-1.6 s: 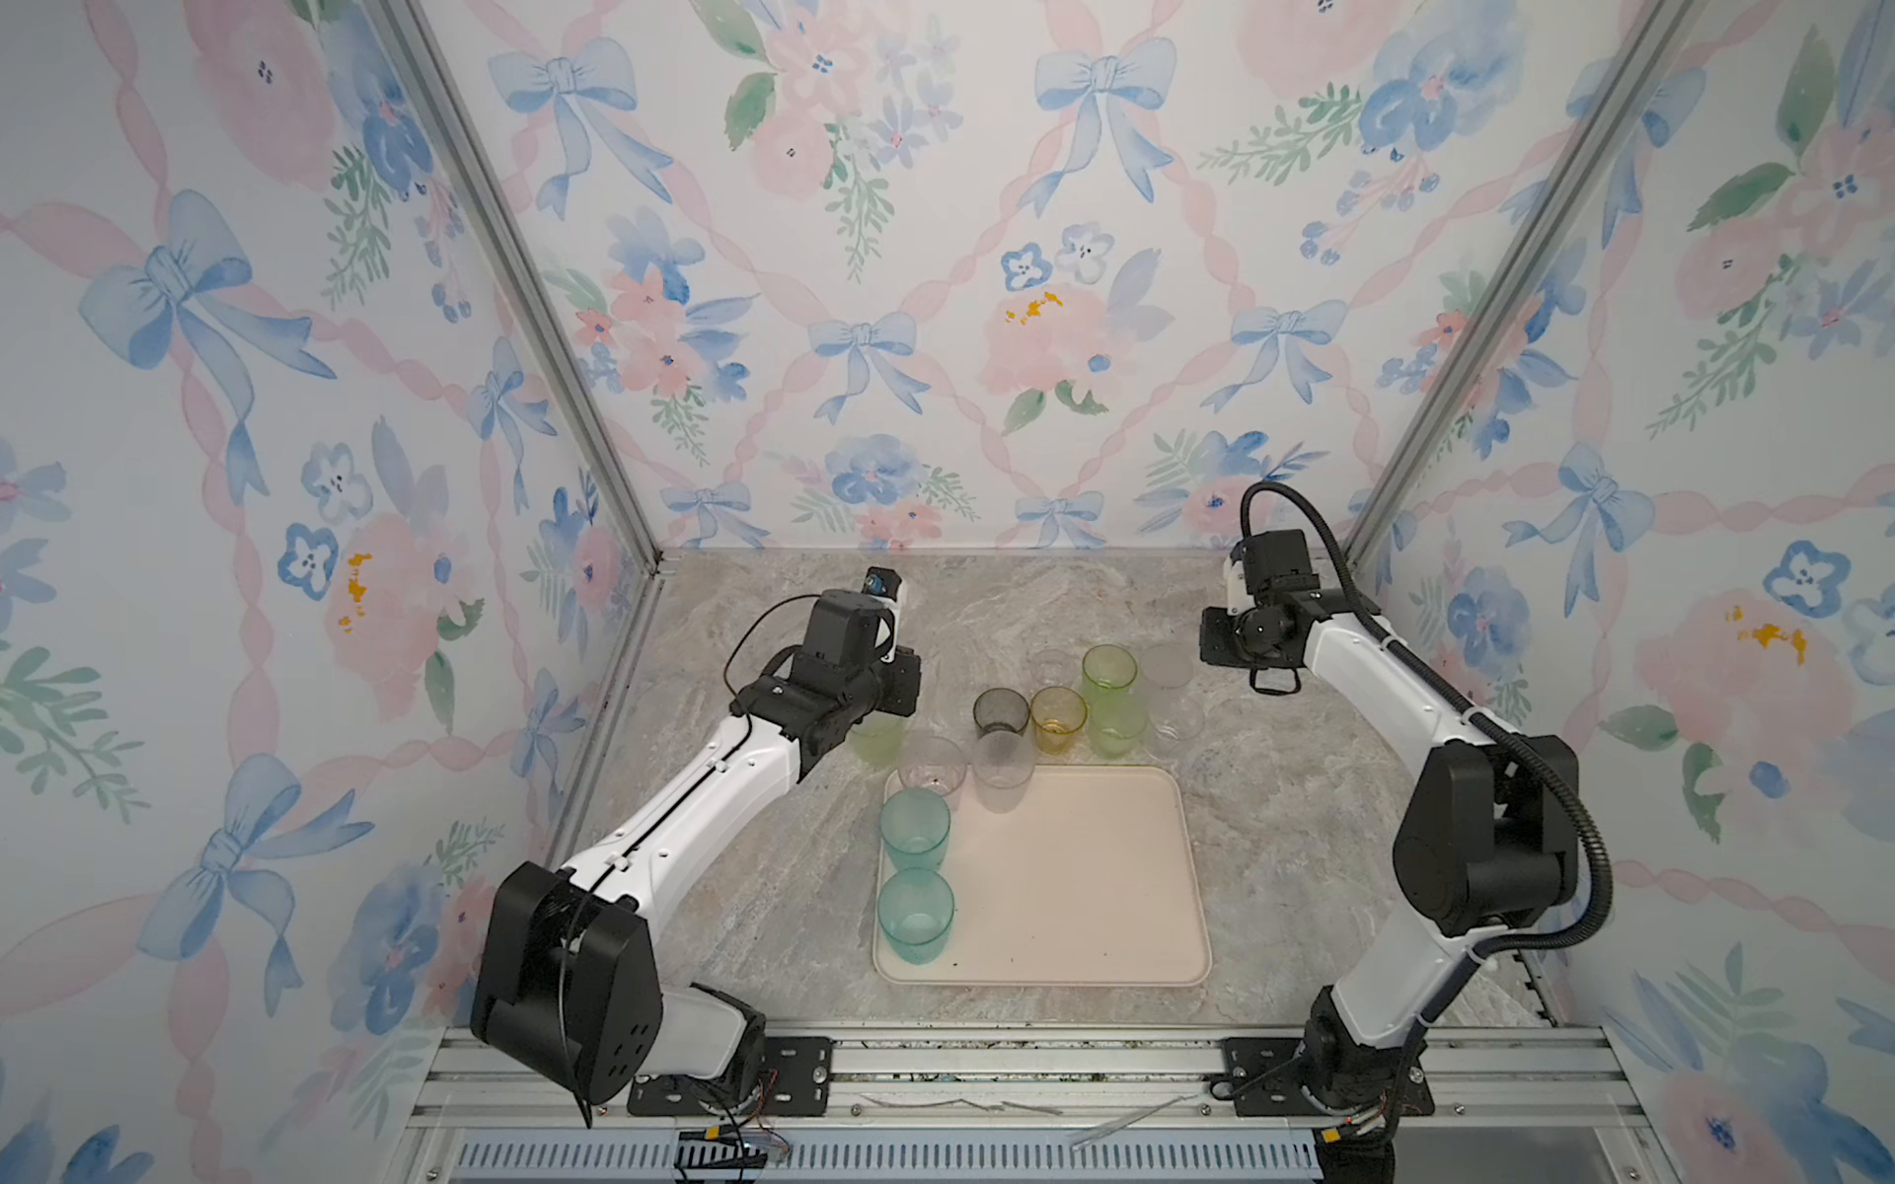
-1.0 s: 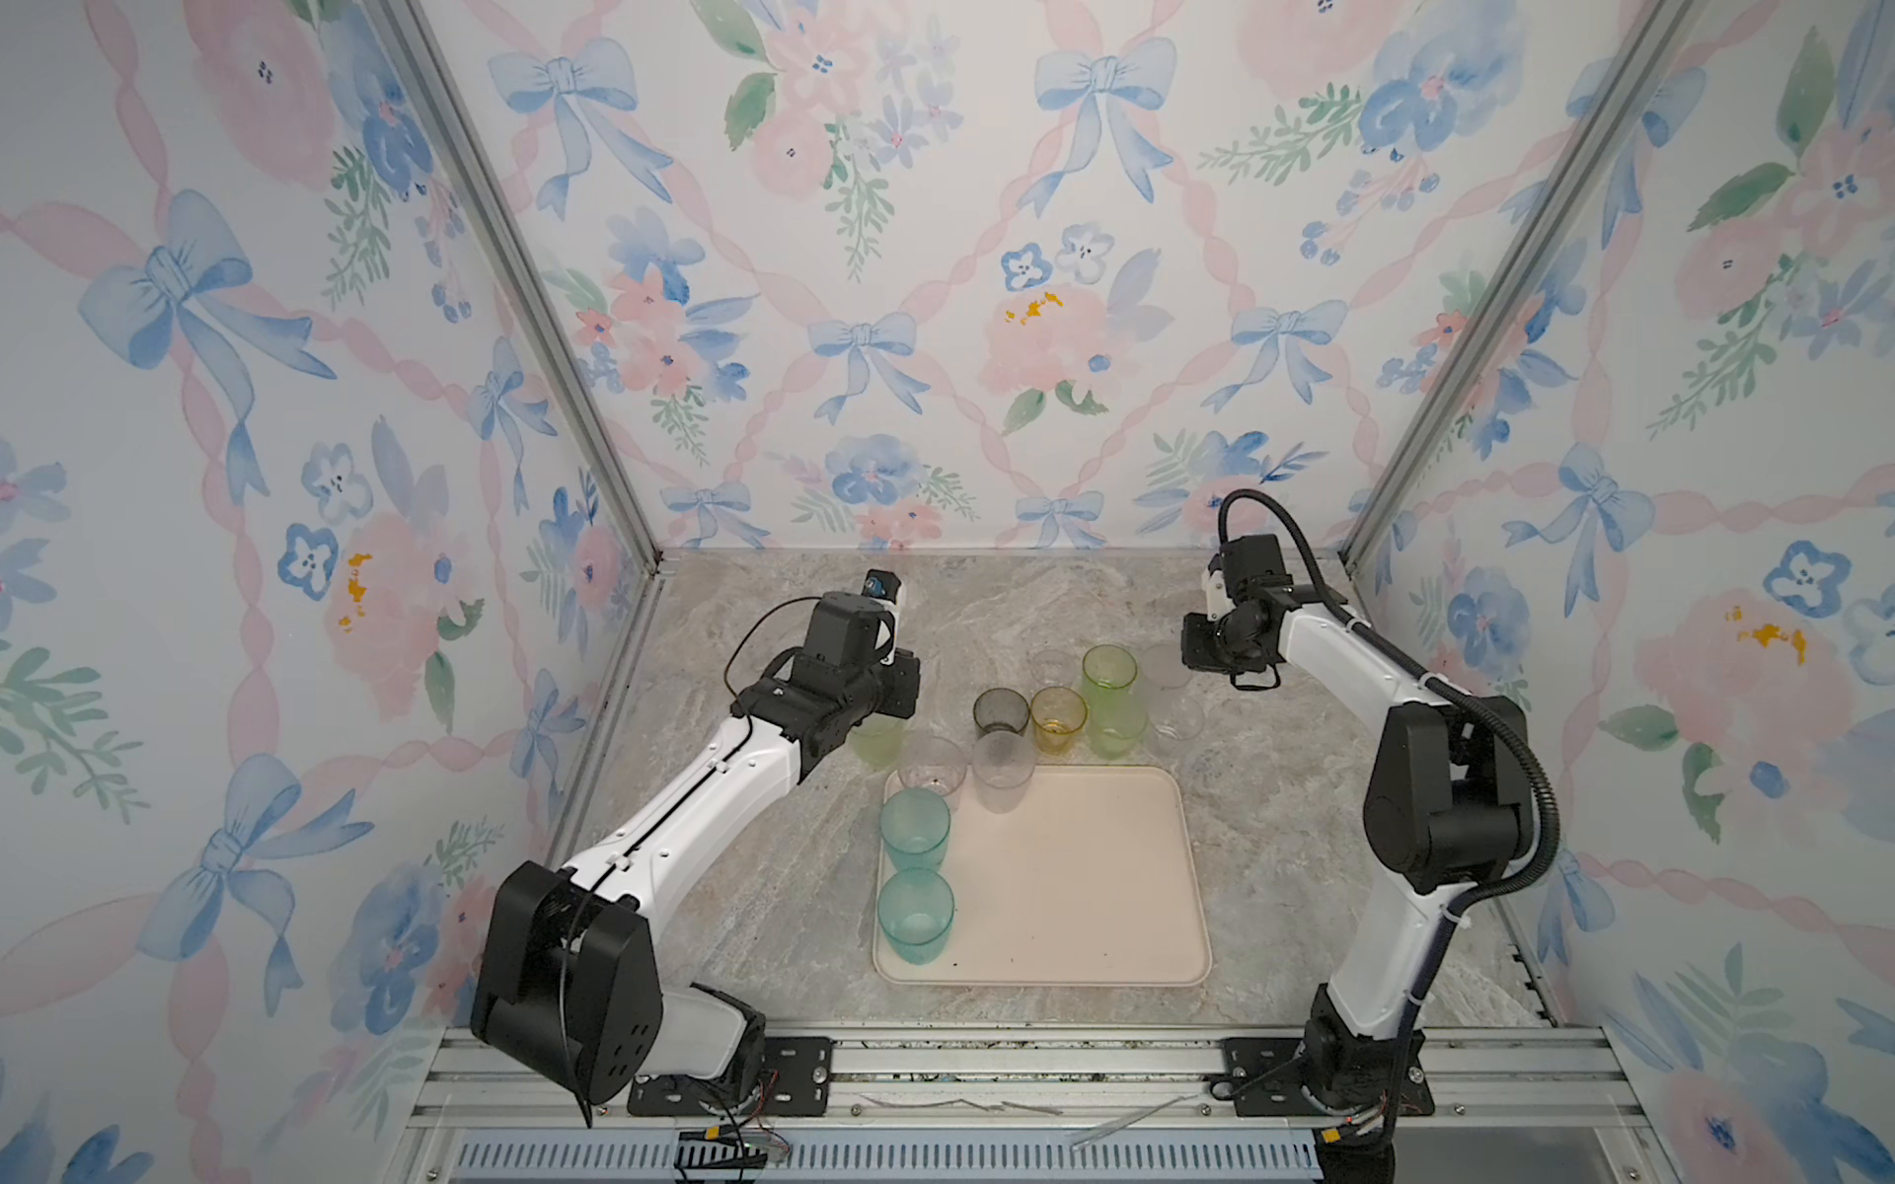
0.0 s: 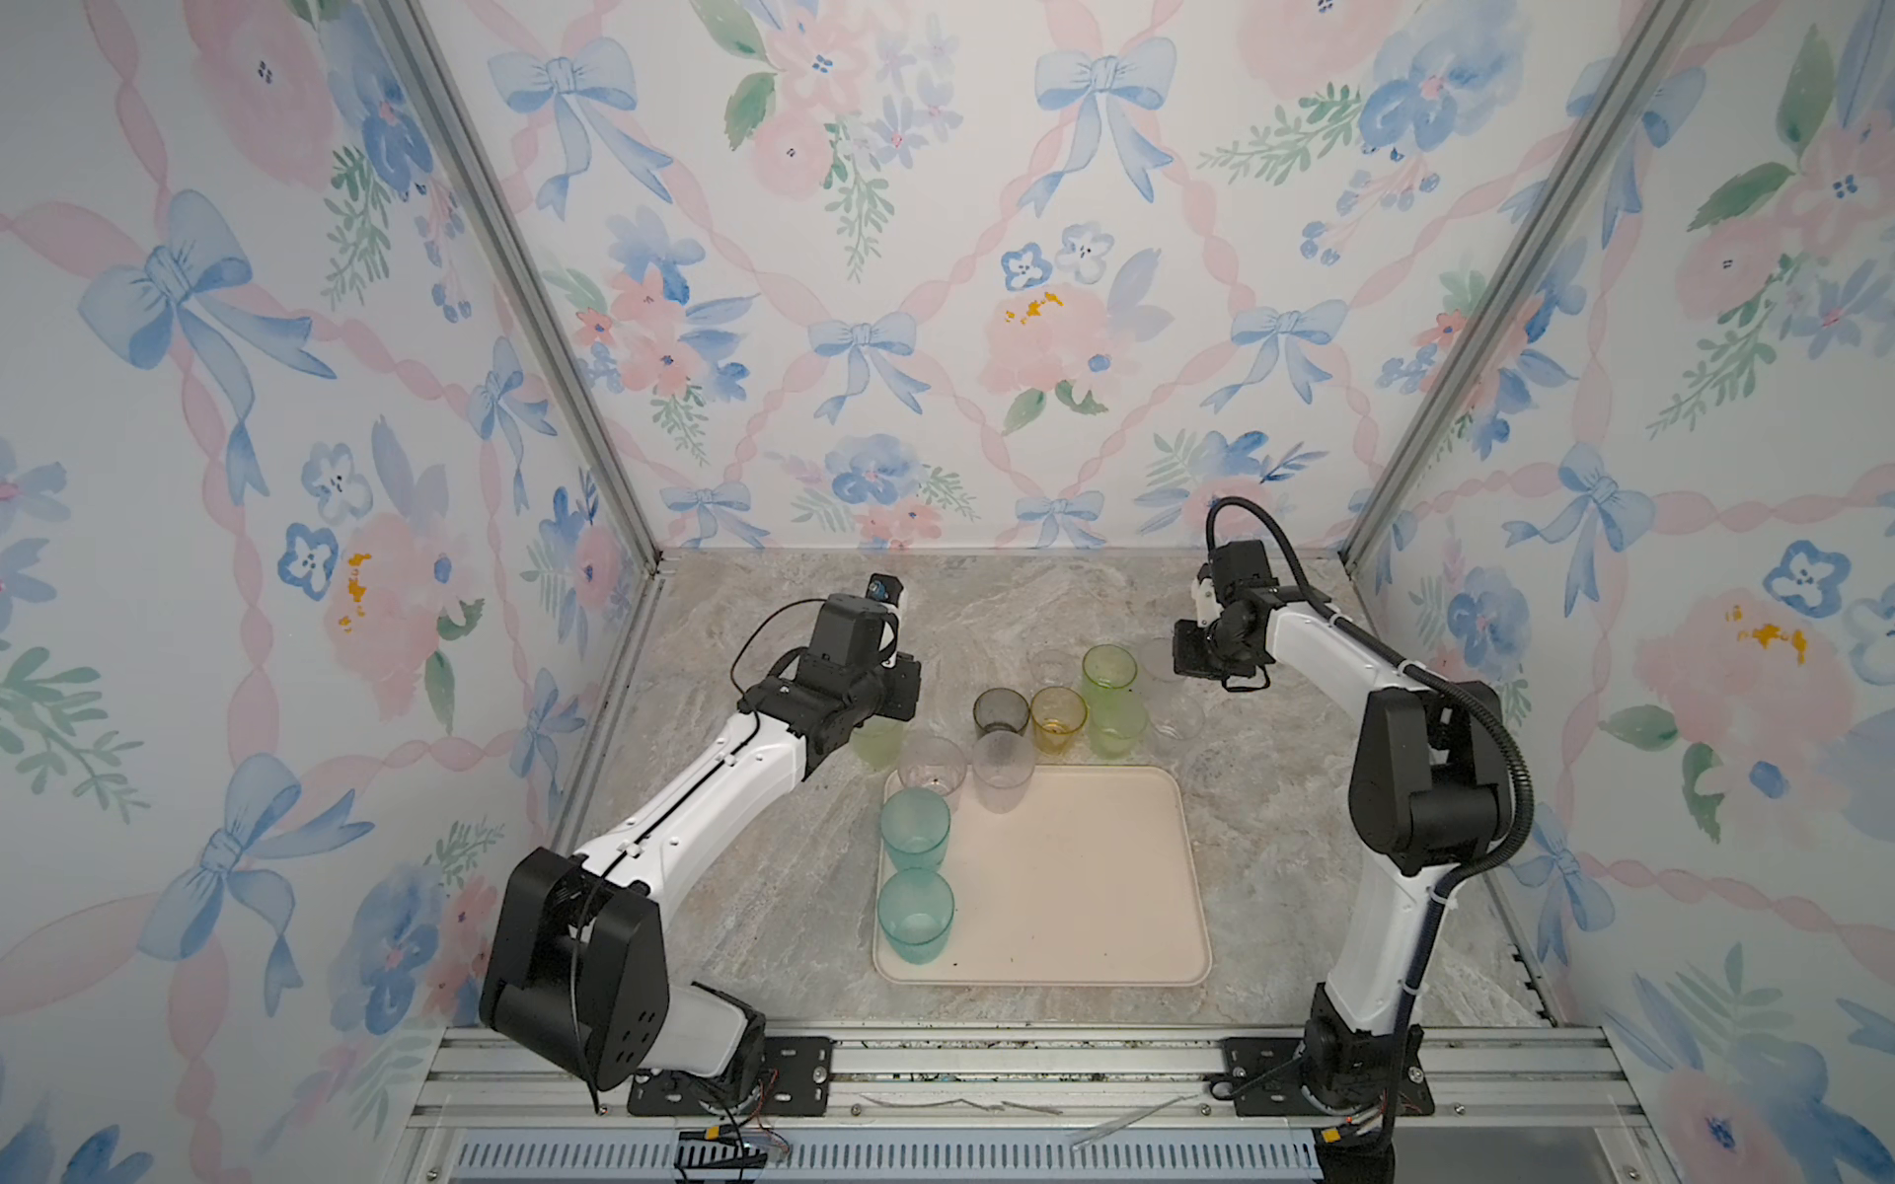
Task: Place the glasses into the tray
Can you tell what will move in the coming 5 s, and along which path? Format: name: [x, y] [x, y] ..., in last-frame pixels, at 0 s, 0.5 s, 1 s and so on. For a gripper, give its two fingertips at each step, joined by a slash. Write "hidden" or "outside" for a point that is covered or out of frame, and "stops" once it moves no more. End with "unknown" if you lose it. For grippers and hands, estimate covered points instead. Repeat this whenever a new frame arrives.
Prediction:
small clear glass: [1161, 672] [1177, 647] [1178, 643] [1119, 714] [1097, 743] [1075, 773] stops
robot's left gripper: [896, 667]/[911, 670] [896, 670]/[911, 673] [895, 676]/[909, 678] [908, 665]/[923, 669] [925, 655]/[940, 659] [925, 657]/[941, 661] [924, 658]/[940, 662] [924, 658]/[940, 662] [924, 659]/[940, 663] [941, 658]/[956, 662] [947, 661]/[962, 665]
robot's right gripper: [1182, 664]/[1186, 665] [1194, 662]/[1197, 662] [1227, 618]/[1230, 619] [1143, 707]/[1146, 706] [1102, 754]/[1104, 753] [1090, 772]/[1092, 771] [1085, 767]/[1087, 766] [1087, 766]/[1090, 765] [1083, 762]/[1099, 756] [1159, 698]/[1181, 694] [1218, 712]/[1238, 712]

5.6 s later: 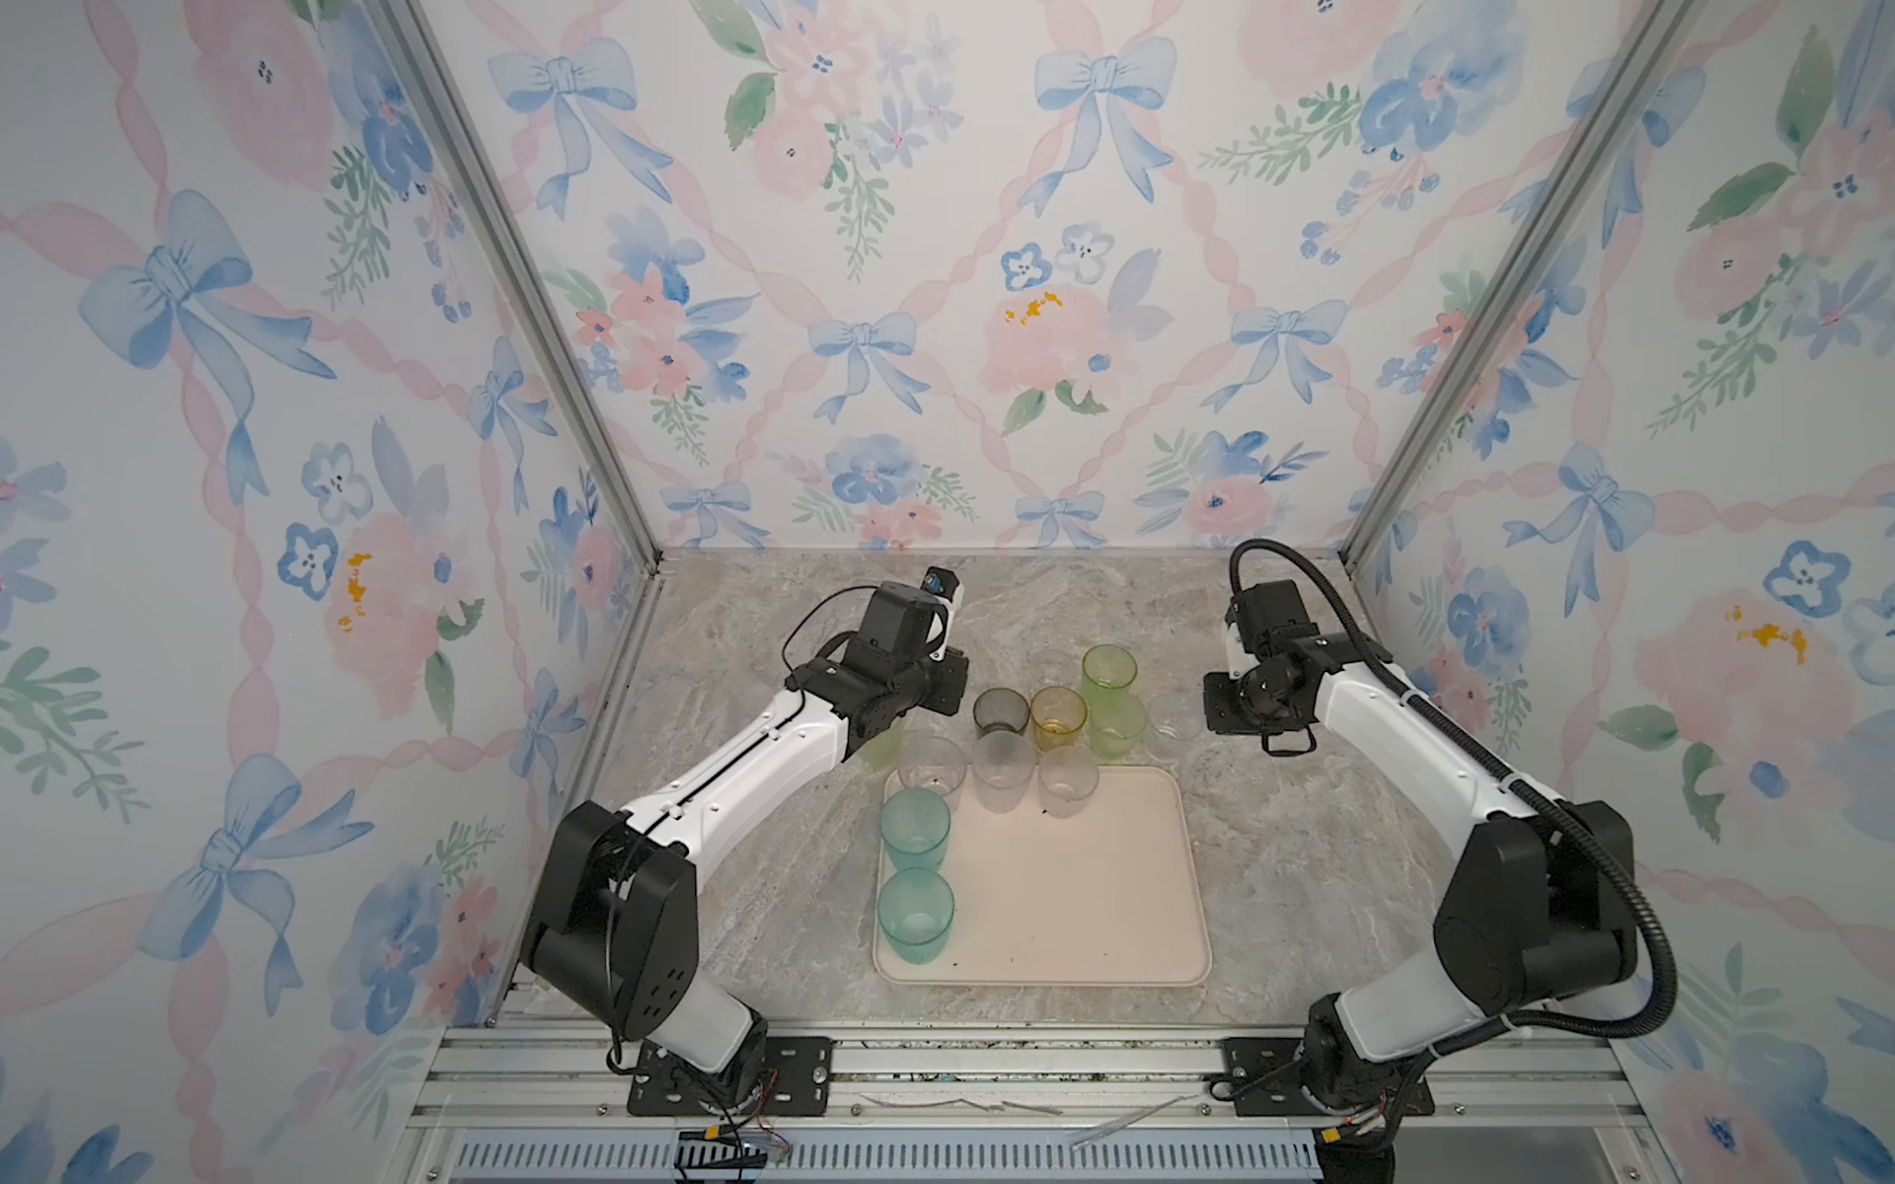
small clear glass: [1170, 722] [1170, 722] [1170, 722] [1170, 722] [1170, 722] [1189, 699] [1170, 728] [1150, 768] [1135, 781] stops
robot's left gripper: [946, 662]/[962, 666] [939, 666]/[955, 670] [935, 665]/[951, 669] [930, 665]/[946, 669] [926, 664]/[942, 668] [920, 674]/[935, 677] [914, 667]/[930, 670] [912, 662]/[929, 666] stops
robot's right gripper: [1216, 716]/[1237, 717] [1208, 722]/[1225, 723] [1198, 722]/[1213, 722] [1194, 721]/[1202, 722] [1198, 720]/[1200, 720] [1217, 696]/[1220, 696] [1206, 717]/[1209, 717] [1184, 765]/[1187, 765] [1161, 777]/[1164, 776] stops

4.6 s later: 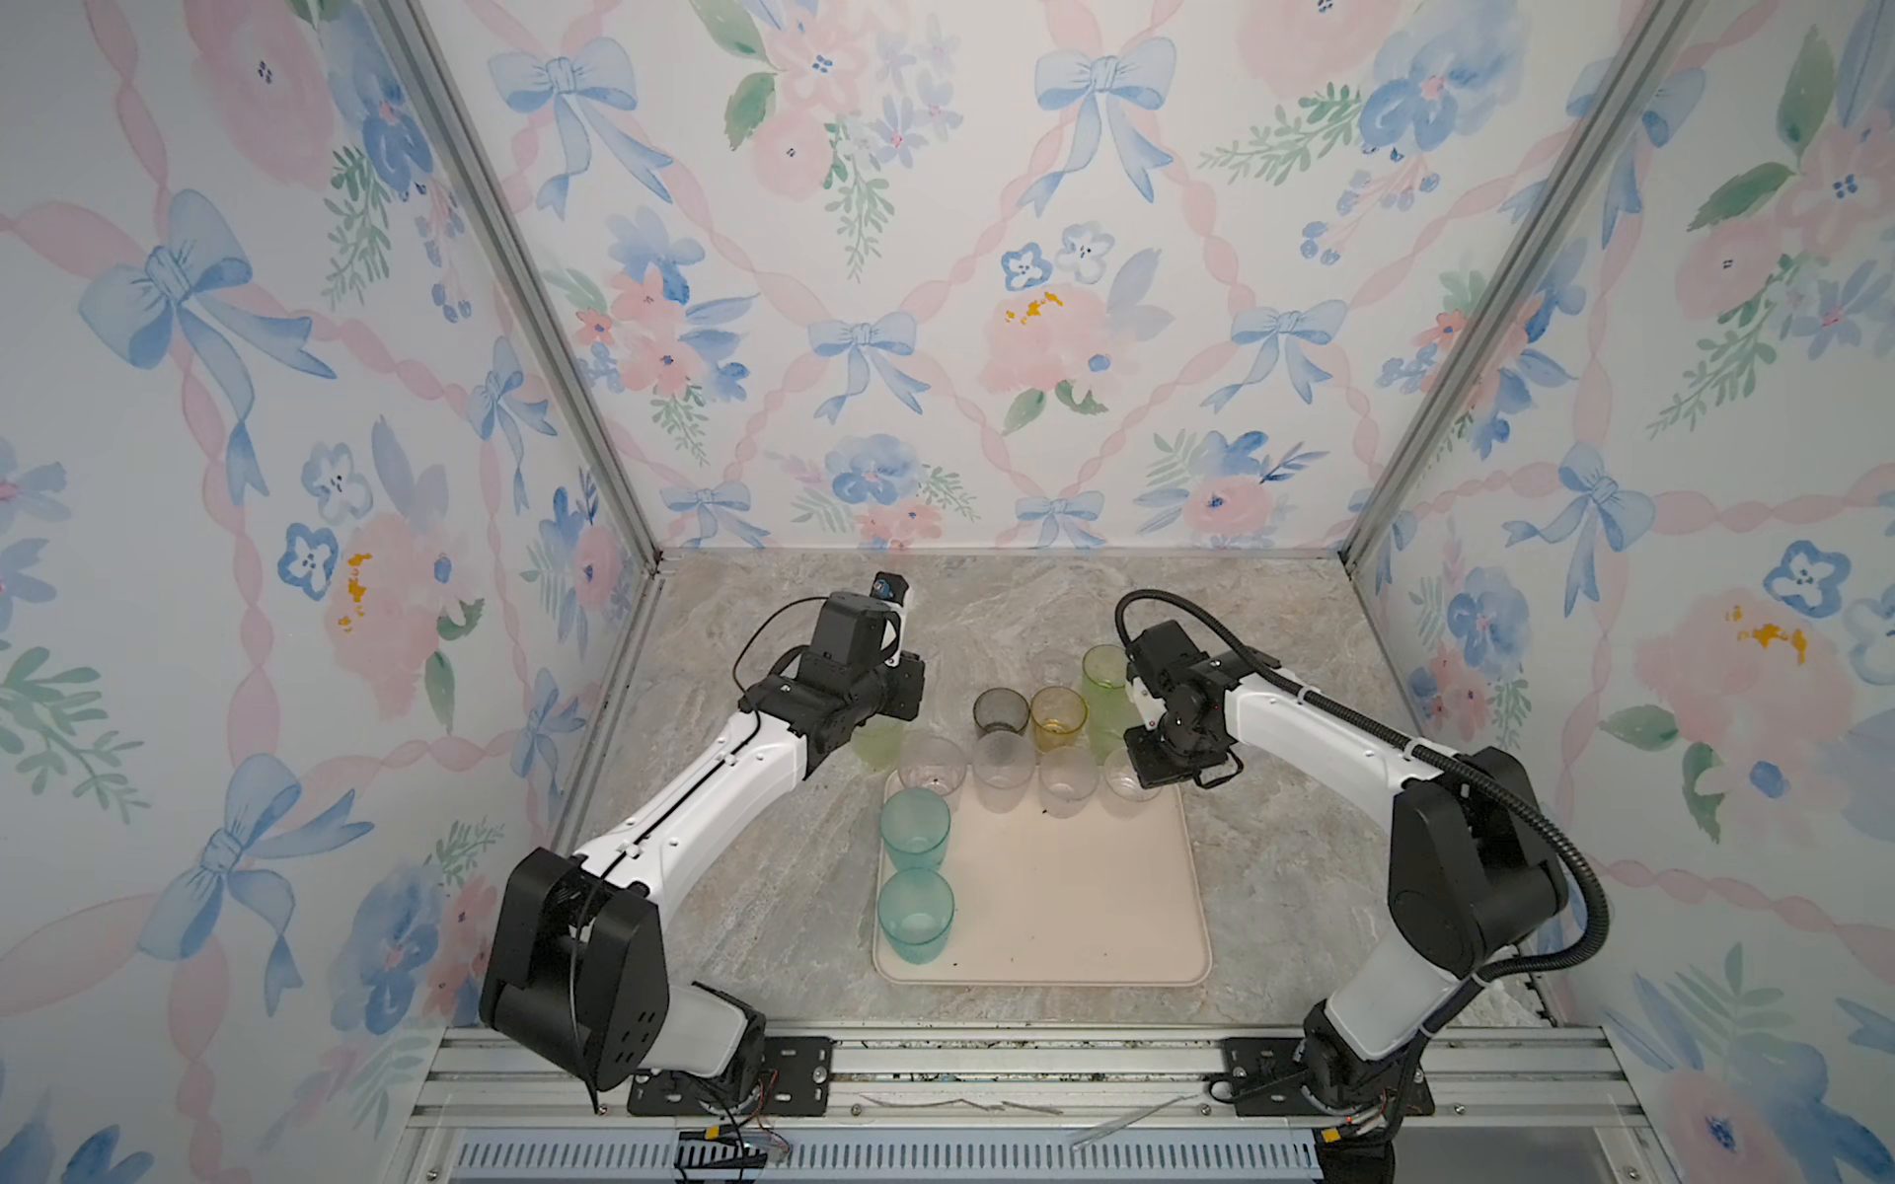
pale green textured glass: [876, 728] [876, 728] [876, 728] [876, 728] [876, 728] [876, 728] [876, 727] [868, 708] [873, 669] [958, 679] [1030, 779]
robot's left gripper: [900, 665]/[918, 669] [892, 666]/[910, 669] [866, 672]/[880, 674] [842, 693]/[859, 694] [843, 710]/[856, 711] [845, 715]/[852, 715] [848, 712]/[848, 712] [840, 699]/[840, 699] [845, 659]/[845, 659] [930, 657]/[930, 657] [1015, 754]/[1015, 754]
robot's right gripper: [1153, 774]/[1155, 773] [1146, 775]/[1163, 771] [1148, 734]/[1181, 727] [1160, 705]/[1198, 698] stops

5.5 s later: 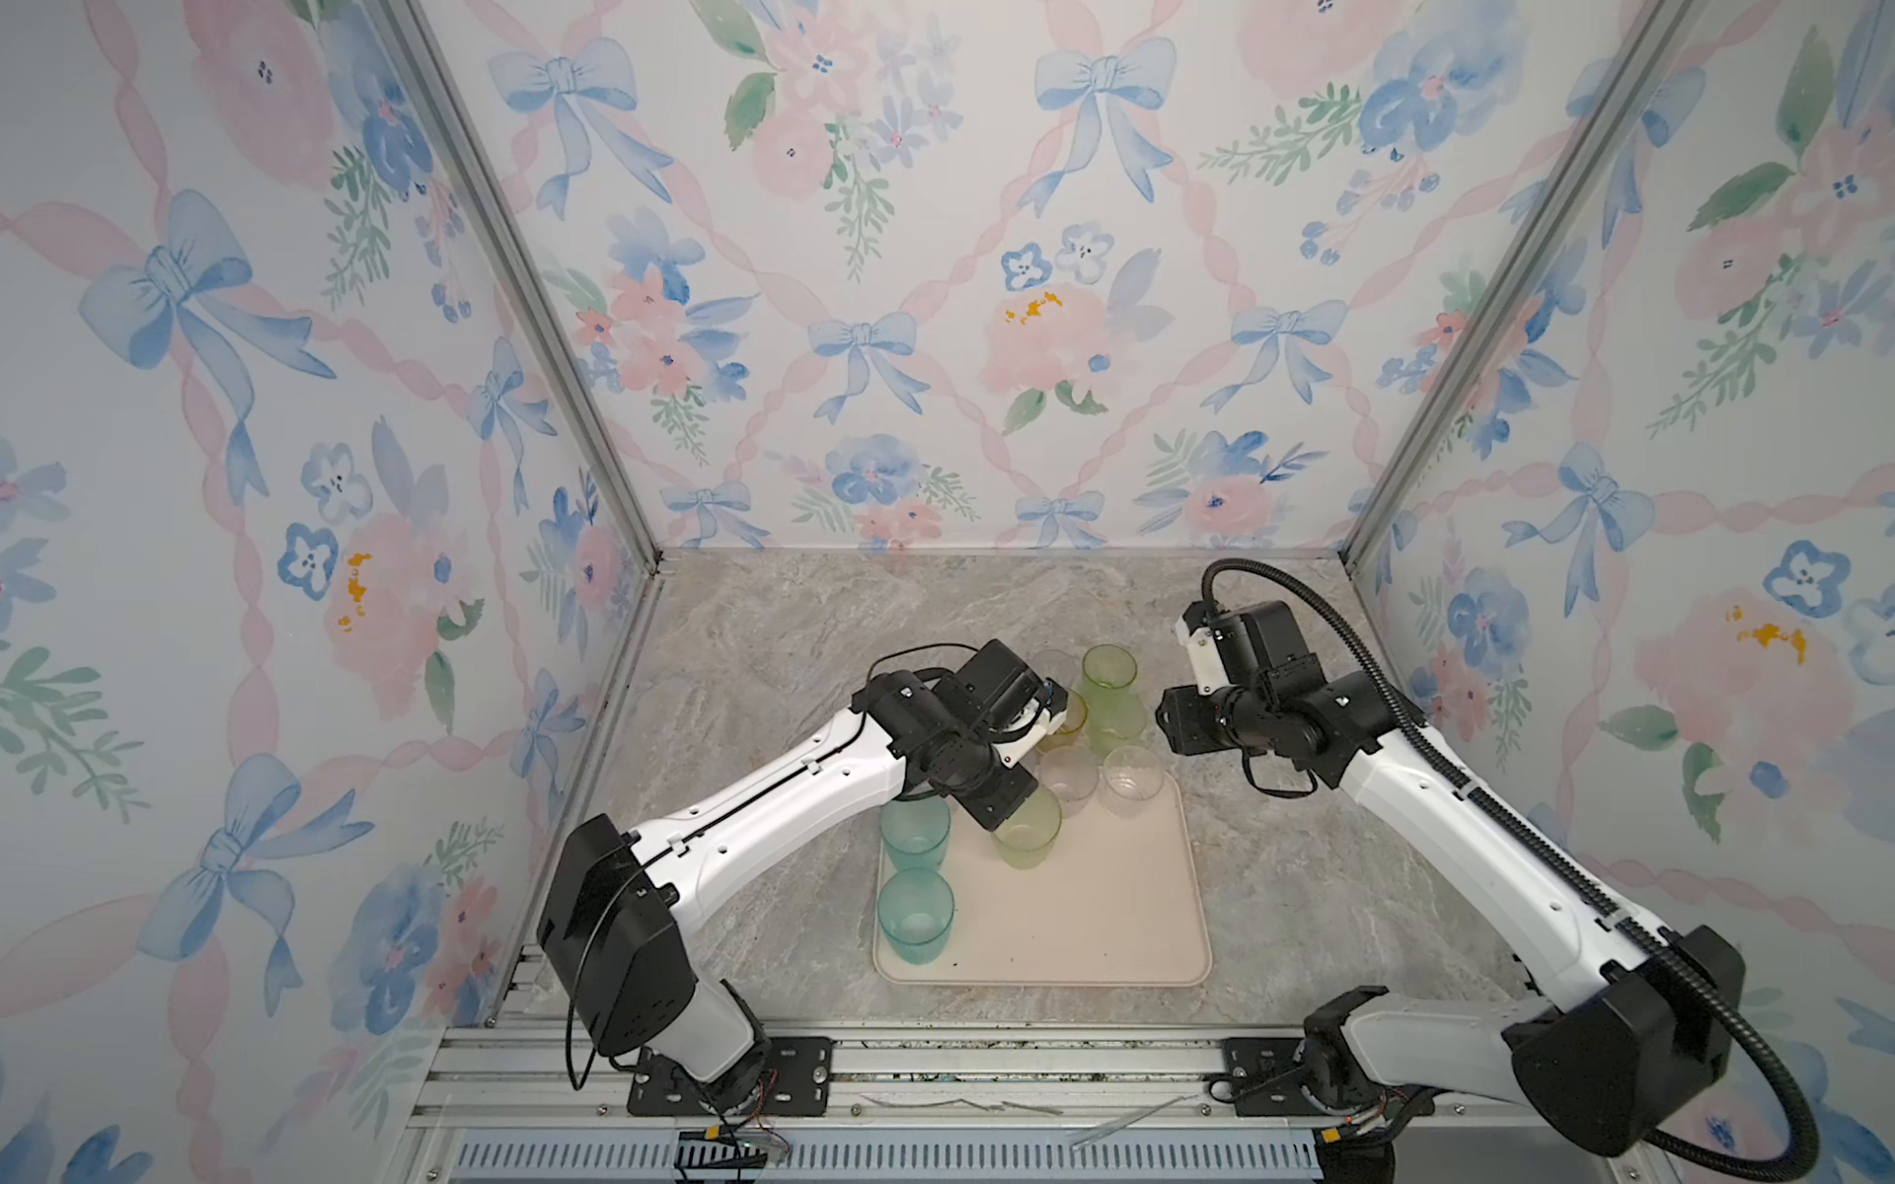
robot's left gripper: [1008, 796]/[1008, 796] [990, 813]/[990, 813] [979, 806]/[979, 806] [979, 806]/[979, 806] [976, 807]/[976, 807] [975, 806]/[977, 807] [975, 800]/[980, 804] [978, 776]/[984, 781] [961, 684]/[973, 690] [908, 669]/[924, 673] [900, 664]/[916, 667]
robot's right gripper: [1157, 717]/[1194, 712] [1157, 718]/[1195, 713] [1157, 720]/[1194, 715] [1155, 722]/[1192, 717] [1154, 724]/[1190, 718] [1154, 724]/[1190, 718] [1154, 724]/[1191, 718] [1153, 724]/[1190, 719] [1147, 724]/[1178, 720] [1149, 712]/[1166, 711] [1137, 711]/[1149, 710]

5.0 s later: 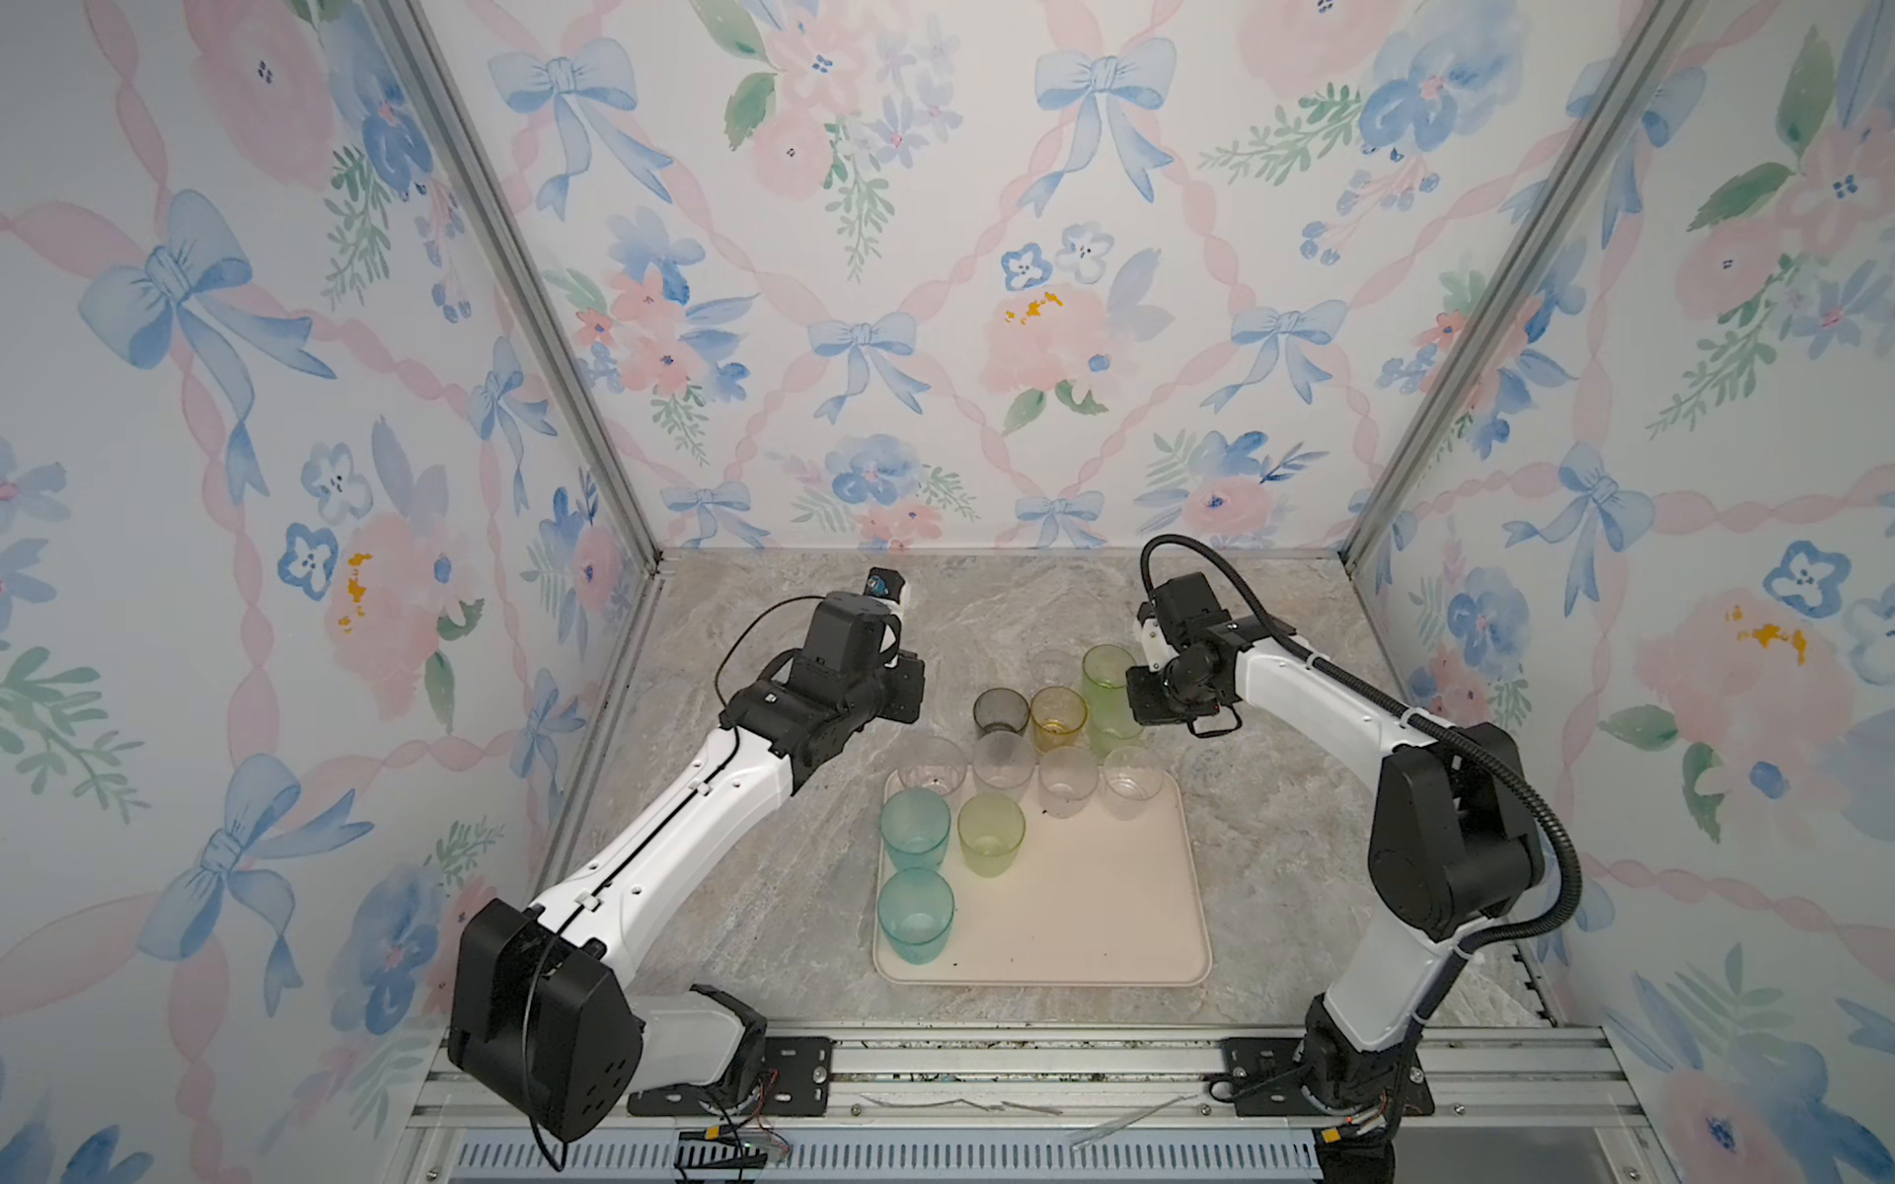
pale green textured glass: [1116, 725] [1116, 725] [1116, 725] [1122, 718] [1140, 712] [1118, 747] [1093, 805] [1072, 835] [1063, 841] stops
robot's right gripper: [1137, 711]/[1149, 710] [1136, 711]/[1144, 711] [1138, 711]/[1141, 711] [1148, 707]/[1150, 706] [1182, 691]/[1184, 691] [1174, 689]/[1176, 688] [1116, 790]/[1118, 789] [1095, 820]/[1097, 819] [1085, 824]/[1087, 823] stops

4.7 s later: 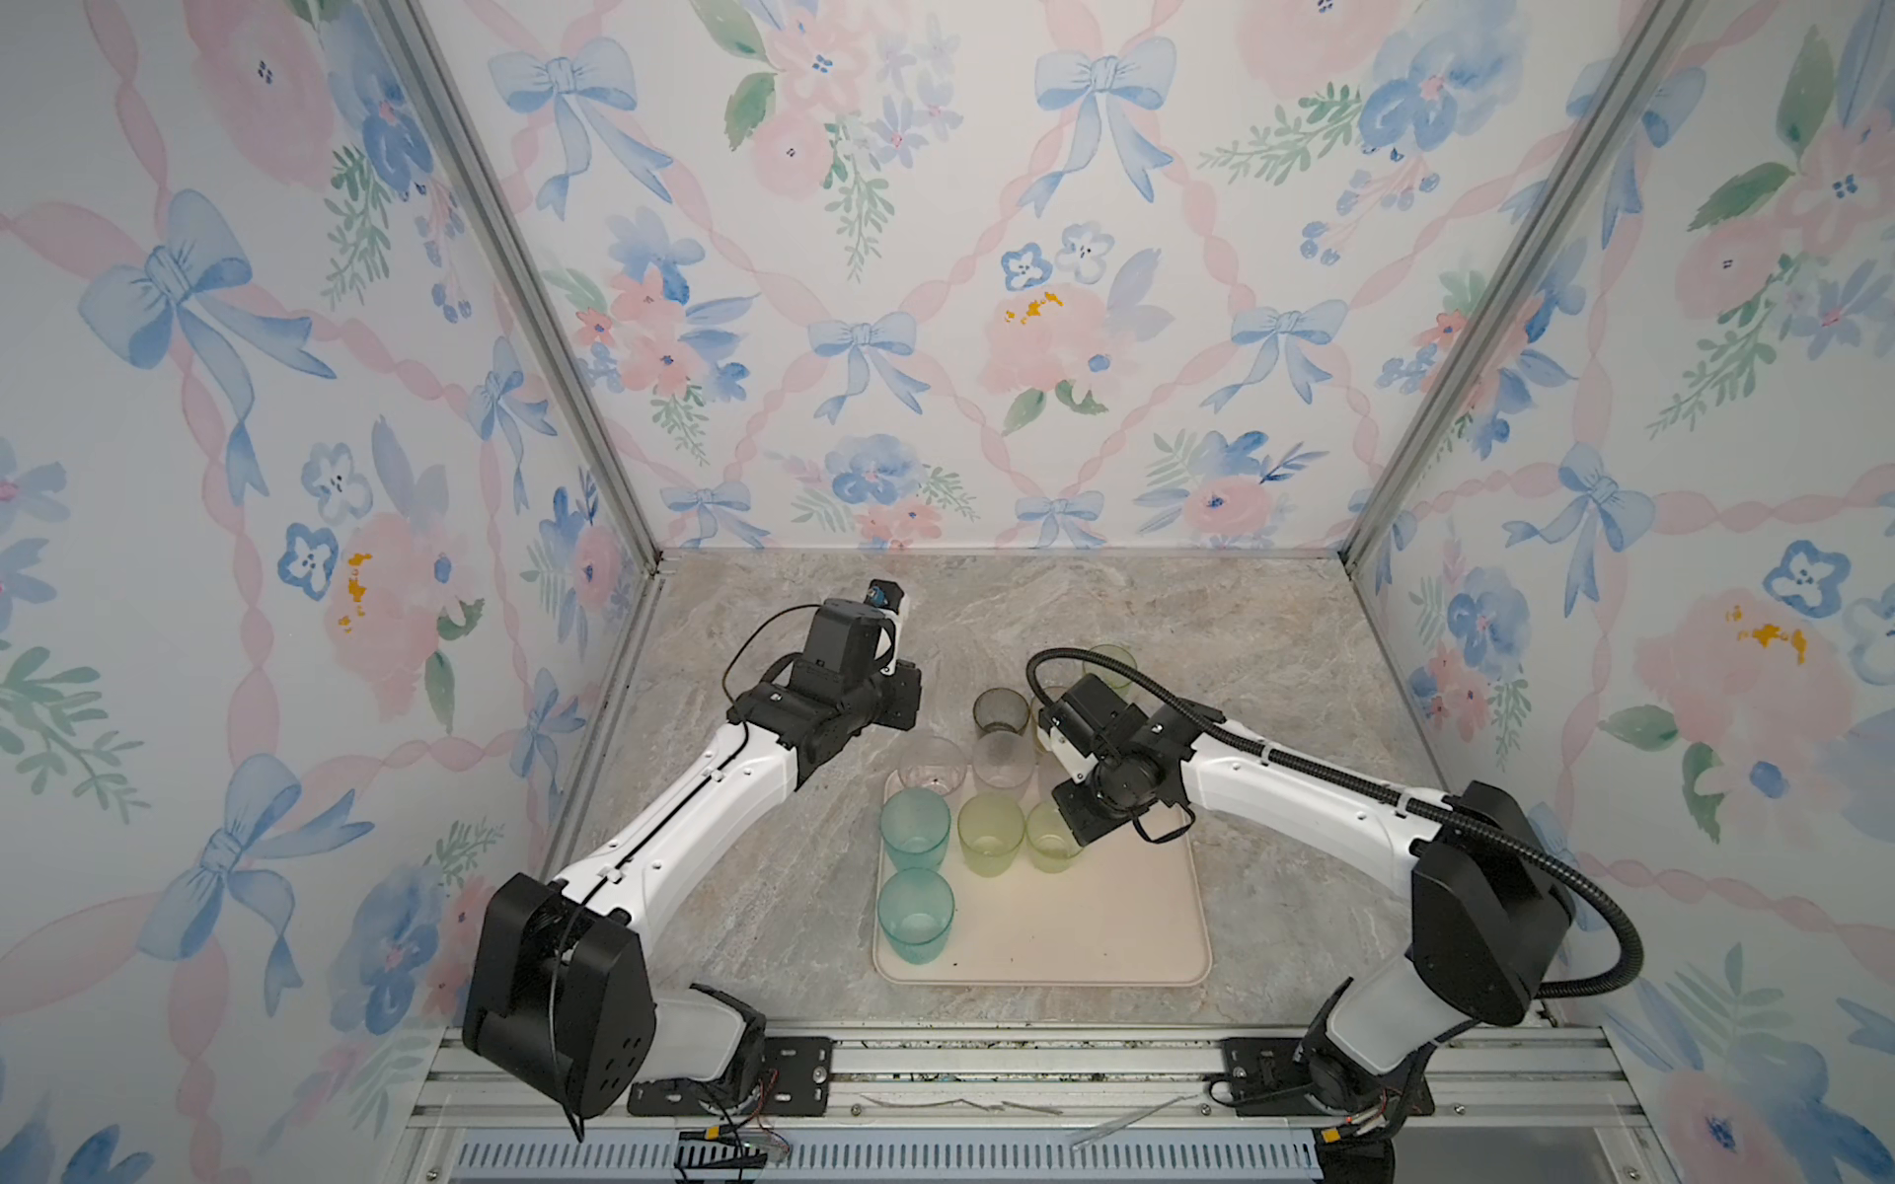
bright green glass: [1107, 675] [1107, 675] [1107, 675] [1107, 675] [1107, 675] [1107, 675] [1107, 675] [1107, 675] [1107, 675] [1137, 661] [1187, 639]
robot's left gripper: [900, 676]/[916, 679] [899, 676]/[918, 679] [912, 661]/[930, 665] [954, 656]/[970, 661] [946, 676]/[962, 681] [921, 681]/[938, 685] stops
robot's right gripper: [1078, 816]/[1081, 815] [1074, 817]/[1087, 810] [1087, 790]/[1112, 779] [1163, 722]/[1192, 719] [1156, 677]/[1179, 676] [1135, 659]/[1152, 657] [1130, 663]/[1144, 662] [1127, 666]/[1138, 666] [1133, 665]/[1135, 665] [1150, 669]/[1151, 669] [1213, 638]/[1215, 638]

